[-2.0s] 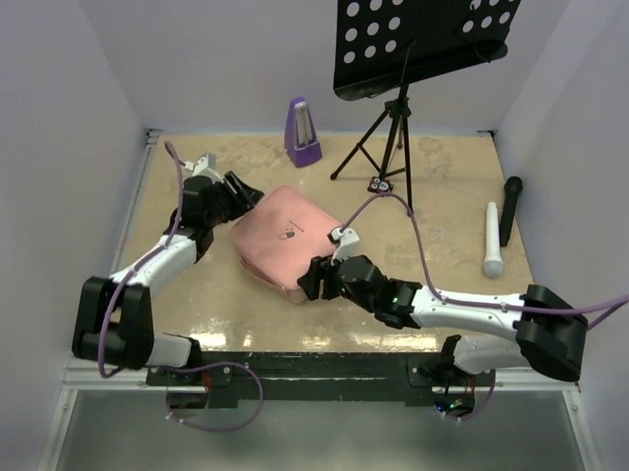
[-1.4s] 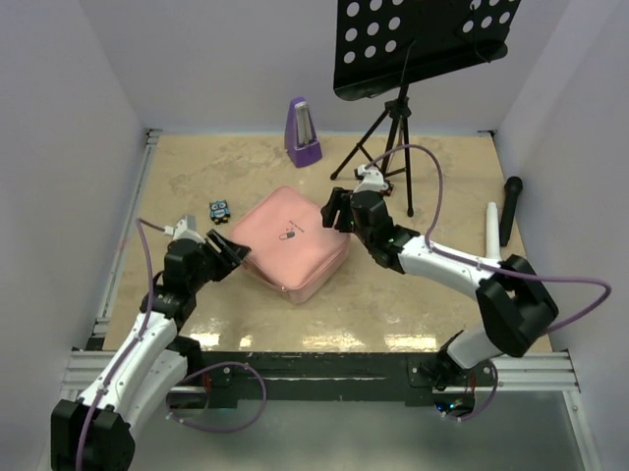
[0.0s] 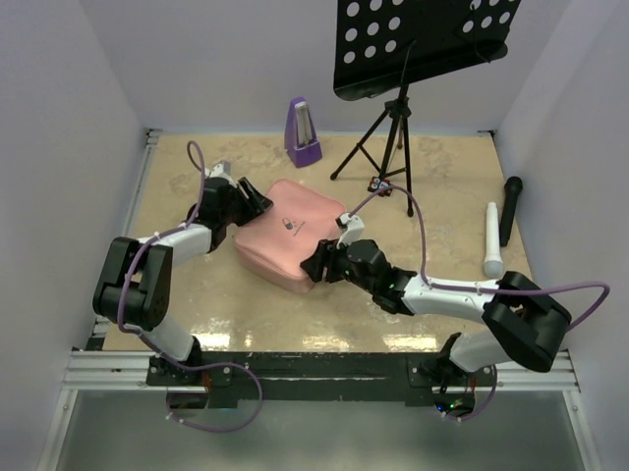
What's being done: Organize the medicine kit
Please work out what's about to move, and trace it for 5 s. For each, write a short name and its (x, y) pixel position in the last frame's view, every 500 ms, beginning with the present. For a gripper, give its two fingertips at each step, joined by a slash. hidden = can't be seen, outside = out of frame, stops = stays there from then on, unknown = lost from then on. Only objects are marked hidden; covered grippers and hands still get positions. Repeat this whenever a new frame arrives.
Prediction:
pink zippered medicine case: (291, 235) (294, 245) (294, 245) (294, 245) (294, 245) (297, 242) (301, 239) (305, 235) (308, 240) (310, 244) (311, 244)
robot's left gripper: (261, 211)/(274, 204) (256, 209)/(271, 201) (232, 221)/(251, 213) (241, 244)/(259, 236) (233, 241)/(251, 233) (263, 269)/(278, 264) (268, 251)/(285, 246) (262, 229)/(279, 223) (263, 223)/(282, 218) (245, 246)/(259, 243) (266, 279)/(276, 279)
robot's right gripper: (300, 266)/(316, 261) (309, 271)/(328, 266) (314, 264)/(332, 261) (325, 260)/(345, 258) (339, 206)/(361, 210) (326, 204)/(348, 206) (338, 216)/(358, 217) (334, 241)/(353, 241) (341, 256)/(361, 255) (325, 248)/(337, 245) (308, 254)/(317, 251)

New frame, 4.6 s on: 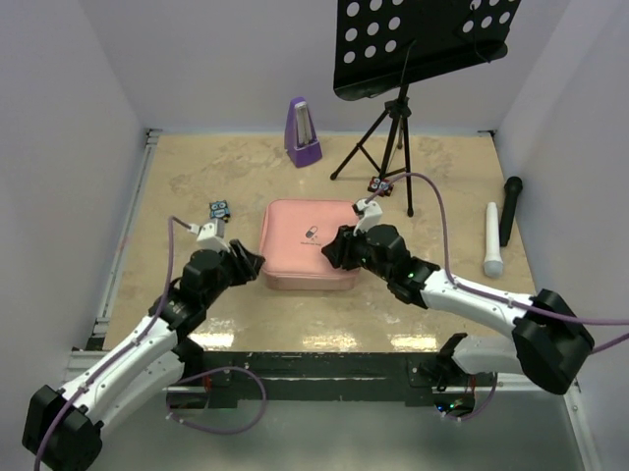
pink zippered medicine case: (311, 244) (311, 244) (311, 244) (311, 244) (311, 244) (311, 244) (315, 244) (324, 242) (332, 238) stops
robot's left gripper: (250, 259)/(263, 257) (266, 281)/(276, 282) (266, 281)/(279, 283) (261, 281)/(277, 282) (239, 281)/(254, 277) (221, 263)/(248, 250) (239, 257)/(259, 247) (256, 248)/(275, 241) (267, 228)/(287, 221) (263, 237)/(290, 236) (263, 267)/(287, 276)
robot's right gripper: (322, 249)/(332, 247) (308, 254)/(317, 251) (309, 252)/(322, 248) (310, 252)/(323, 247) (310, 252)/(324, 247) (318, 250)/(335, 246) (322, 250)/(340, 247) (333, 245)/(351, 243) (330, 245)/(348, 243) (325, 241)/(343, 238) (323, 241)/(340, 237)

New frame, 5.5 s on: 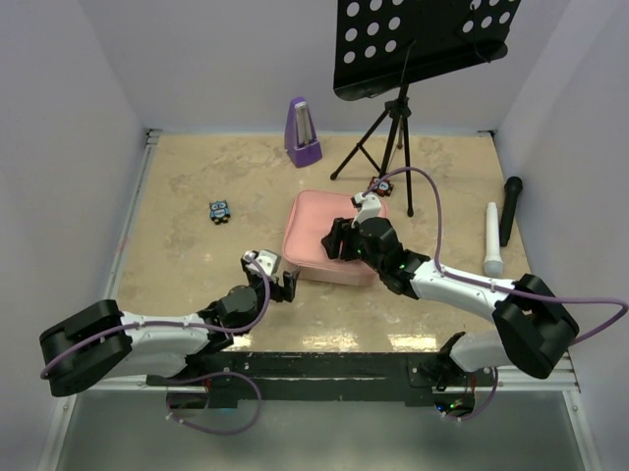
robot's left gripper: (274, 258)/(299, 268) (282, 255)/(305, 265) (281, 257)/(303, 265) (275, 258)/(298, 262) (263, 257)/(286, 259) (274, 259)/(299, 265) (281, 255)/(306, 260) (276, 255)/(299, 258) (268, 256)/(289, 256) (264, 259)/(287, 260) (281, 258)/(304, 264)

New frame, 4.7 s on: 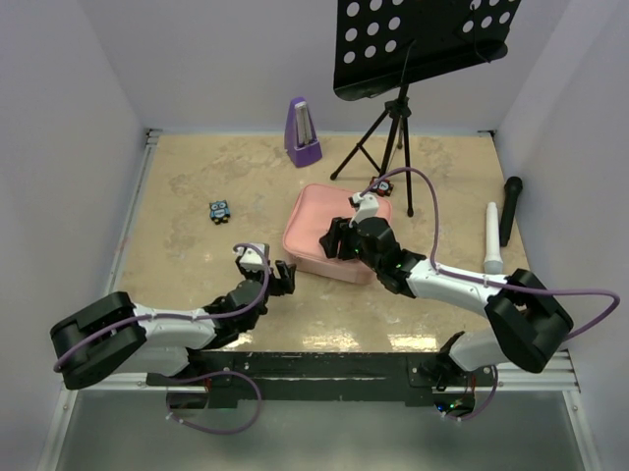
robot's left gripper: (271, 259)/(295, 262) (288, 252)/(309, 257) (285, 256)/(301, 259) (285, 253)/(304, 258) (286, 252)/(299, 255) (274, 248)/(284, 249) (268, 252)/(286, 253) (282, 245)/(303, 250) (277, 248)/(297, 251) (275, 248)/(295, 251) (266, 246)/(285, 247)

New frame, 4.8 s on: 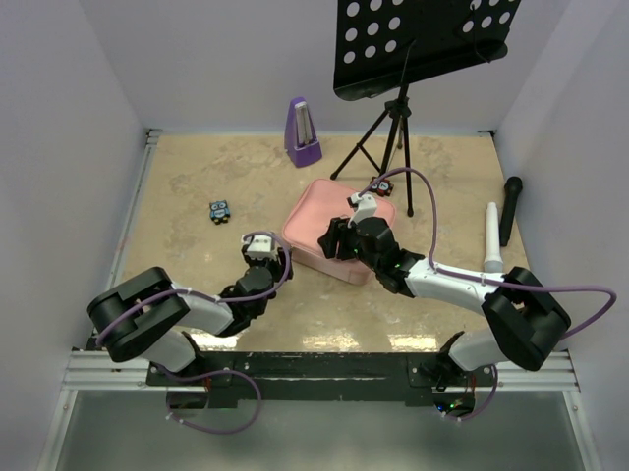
robot's left gripper: (270, 247)/(290, 248) (260, 243)/(279, 242) (264, 247)/(284, 248) (277, 248)/(298, 253) (271, 245)/(291, 248) (267, 245)/(287, 248) (263, 242)/(283, 244) (282, 248)/(299, 254) (289, 248)/(298, 251) stops

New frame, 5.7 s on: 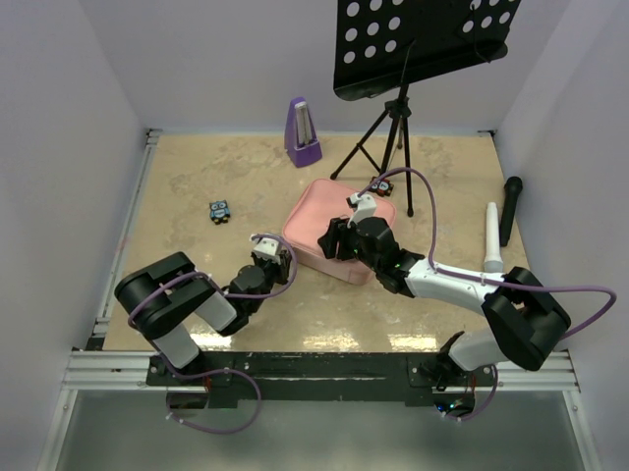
robot's left gripper: (288, 249)/(292, 251) (285, 248)/(296, 252) (289, 247)/(296, 249) (293, 245)/(293, 245) (289, 245)/(289, 245) (280, 247)/(280, 247) (279, 247)/(279, 247) stops
robot's right gripper: (318, 241)/(335, 238) (318, 241)/(334, 238) (317, 241)/(334, 238) (317, 242)/(333, 238) (316, 242)/(332, 238) (310, 249)/(330, 242) (289, 266)/(309, 253) (298, 251)/(308, 246) (296, 255)/(310, 247) (296, 252)/(297, 252) (294, 254)/(294, 254)

